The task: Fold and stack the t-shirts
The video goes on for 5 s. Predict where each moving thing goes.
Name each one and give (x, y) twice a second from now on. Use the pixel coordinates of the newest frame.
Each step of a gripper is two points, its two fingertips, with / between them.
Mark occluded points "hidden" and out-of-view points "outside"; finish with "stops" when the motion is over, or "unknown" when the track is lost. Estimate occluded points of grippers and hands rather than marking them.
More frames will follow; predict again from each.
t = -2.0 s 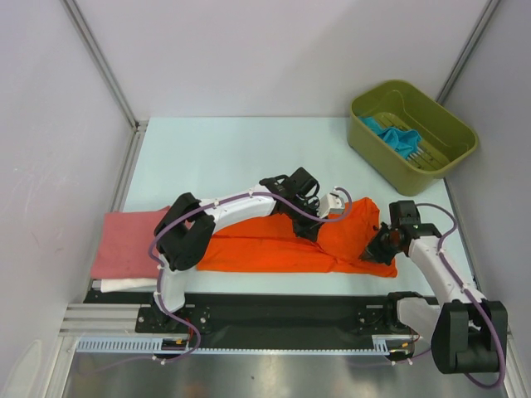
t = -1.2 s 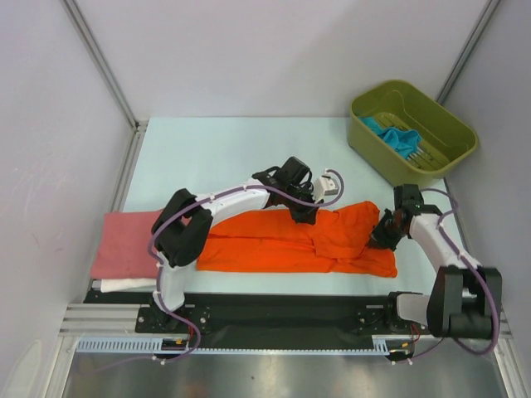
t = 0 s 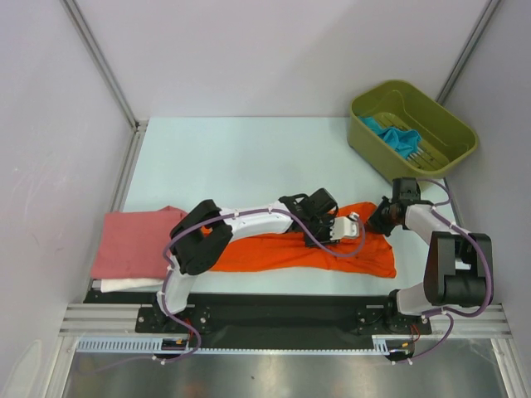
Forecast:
robot's left gripper: (322, 241)/(322, 248) (318, 252)/(317, 259) (330, 241)/(330, 250) (326, 248)/(325, 254) (326, 249)/(325, 253) (329, 248)/(329, 248) (322, 225)/(322, 225) (319, 217)/(320, 218) (305, 191)/(312, 199) (296, 198)/(303, 206) (263, 198)/(271, 204)
robot's right gripper: (363, 228)/(363, 228) (365, 227)/(365, 227) (365, 228)/(365, 228) (365, 227)/(365, 227) (365, 227)/(365, 227) (366, 227)/(366, 227) (367, 219)/(367, 219) (365, 209)/(367, 211) (377, 201)/(378, 201) (346, 226)/(346, 226) (344, 206)/(344, 206)

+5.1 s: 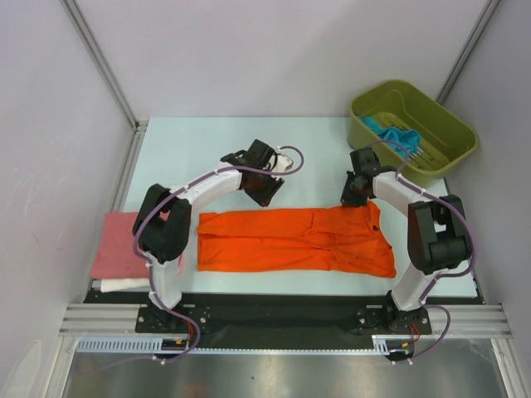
orange t-shirt: (300, 240) (300, 240) (299, 239) (298, 239) (291, 240) (281, 228) (284, 213) stops
robot's left gripper: (260, 198)/(267, 205) (210, 201)/(222, 208) (199, 216)/(210, 224) (209, 226)/(209, 226) (205, 250)/(205, 250) (221, 267)/(221, 267) (243, 272)/(243, 272) (242, 263)/(245, 273) (226, 249)/(234, 272) (220, 235)/(232, 259) (215, 228)/(229, 253)
robot's right gripper: (344, 205)/(344, 205) (372, 201)/(379, 204) (387, 249)/(394, 257) (386, 252)/(386, 252) (370, 219)/(370, 219) (328, 165)/(328, 165) (317, 142)/(317, 142) (314, 126)/(321, 129) (316, 123)/(329, 127) (300, 212)/(312, 213) (293, 249)/(293, 249)

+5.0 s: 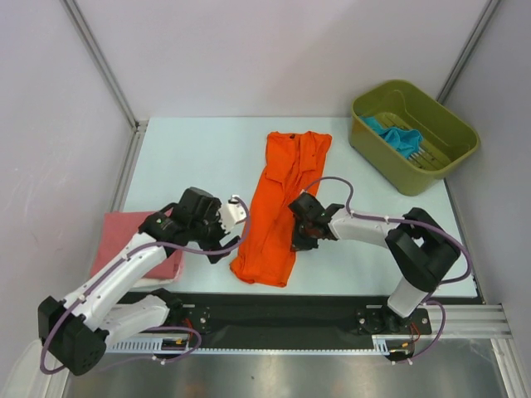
orange t-shirt: (283, 209) (298, 214) (298, 214) (298, 212) (298, 202) (298, 187) stops
robot's left gripper: (215, 227)/(228, 253) (238, 248)/(235, 278) (277, 272)/(262, 296) (279, 287)/(278, 287) (283, 243)/(283, 243) (276, 206)/(276, 206) (279, 194)/(279, 194) (264, 177)/(276, 189) (252, 172)/(264, 181) (277, 214)/(281, 223) (268, 224)/(272, 238)
robot's right gripper: (294, 250)/(294, 250) (329, 253)/(330, 254) (326, 273)/(336, 275) (329, 290)/(330, 290) (330, 245)/(330, 245) (324, 195)/(324, 195) (327, 194)/(327, 194) (331, 183)/(342, 187) (314, 195)/(318, 196) (325, 222)/(328, 223) (329, 225)/(337, 227)

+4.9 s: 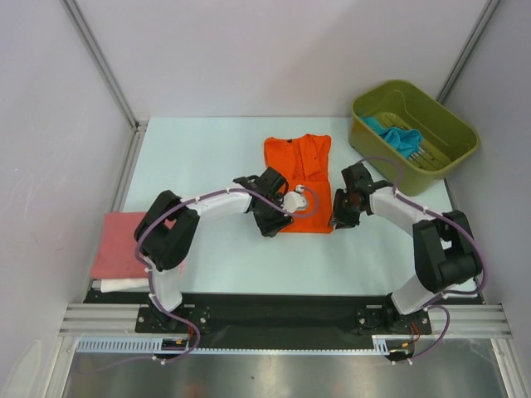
orange t-shirt: (298, 184) (298, 184) (298, 186) (304, 221) (298, 238) (300, 225) (300, 222) (300, 221) (300, 222) (300, 222) (283, 224)
robot's left gripper: (269, 223)/(274, 236) (269, 223)/(271, 240) (272, 230)/(272, 230) (261, 258)/(261, 258) (259, 232)/(259, 232) (273, 198)/(273, 198) (263, 181)/(271, 190) (249, 190)/(266, 198) (262, 202)/(278, 205) (277, 206)/(277, 206) (256, 209)/(256, 209)
robot's right gripper: (329, 225)/(336, 227) (325, 230)/(332, 232) (329, 233)/(329, 233) (327, 272)/(327, 272) (336, 246)/(336, 246) (340, 211)/(340, 211) (342, 193)/(351, 199) (329, 209)/(345, 215) (326, 216)/(341, 223) (331, 213)/(345, 219) (347, 211)/(362, 219)

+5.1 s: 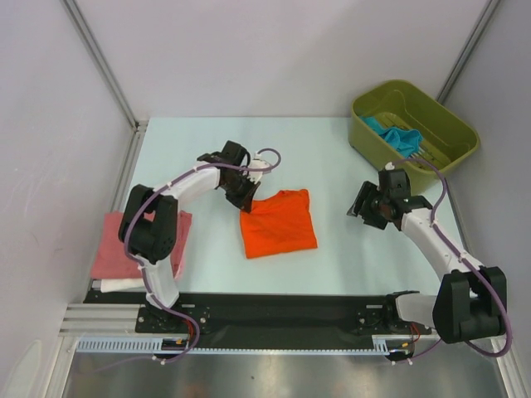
orange t-shirt: (279, 225) (240, 231) (208, 242) (182, 240) (165, 238) (161, 236) (150, 234) (138, 232) stops
robot's left gripper: (248, 211)/(248, 211) (214, 217)/(214, 217) (187, 224)/(187, 224) (163, 216)/(163, 216) (143, 208)/(143, 208) (123, 212)/(123, 212) (106, 212)/(106, 212) (95, 217)/(95, 217) (85, 194)/(101, 212) (151, 188)/(165, 195) (155, 204)/(165, 207)

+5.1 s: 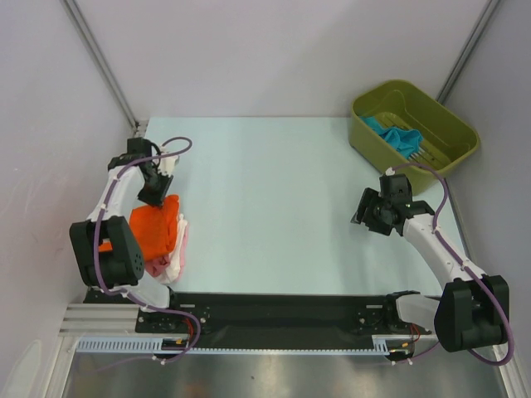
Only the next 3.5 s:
robot's left gripper: (156, 206)/(161, 207) (152, 202)/(157, 204) (155, 206)/(155, 206) (166, 193)/(166, 193) (174, 199)/(179, 201) (176, 195)/(197, 203) (157, 204)/(184, 216) (153, 226)/(181, 239)
robot's right gripper: (353, 220)/(370, 227) (353, 220)/(370, 228) (354, 220)/(370, 227) (354, 220)/(370, 227) (354, 220)/(371, 228) (356, 220)/(373, 228) (361, 216)/(379, 223) (367, 215)/(386, 224)

